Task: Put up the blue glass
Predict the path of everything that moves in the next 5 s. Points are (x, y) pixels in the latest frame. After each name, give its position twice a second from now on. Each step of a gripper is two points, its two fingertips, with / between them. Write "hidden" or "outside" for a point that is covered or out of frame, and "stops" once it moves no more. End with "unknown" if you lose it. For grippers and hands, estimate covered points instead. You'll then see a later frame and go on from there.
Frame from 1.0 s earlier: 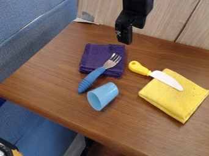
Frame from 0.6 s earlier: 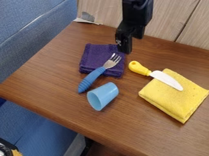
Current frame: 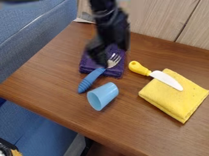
light blue plastic cup: (103, 96) (103, 96) (103, 96) (103, 96) (105, 95) (106, 92) (100, 92) (94, 91) (88, 90) stops
black robot gripper: (105, 67)/(125, 50) (85, 80)/(110, 63) (76, 91)/(102, 73) (76, 103)/(102, 87) (89, 102)/(110, 89) (99, 95)/(112, 86) (99, 89)/(110, 83) (104, 75)/(112, 71) (108, 62)/(114, 60) (99, 65)/(116, 56) (93, 66)/(117, 54)

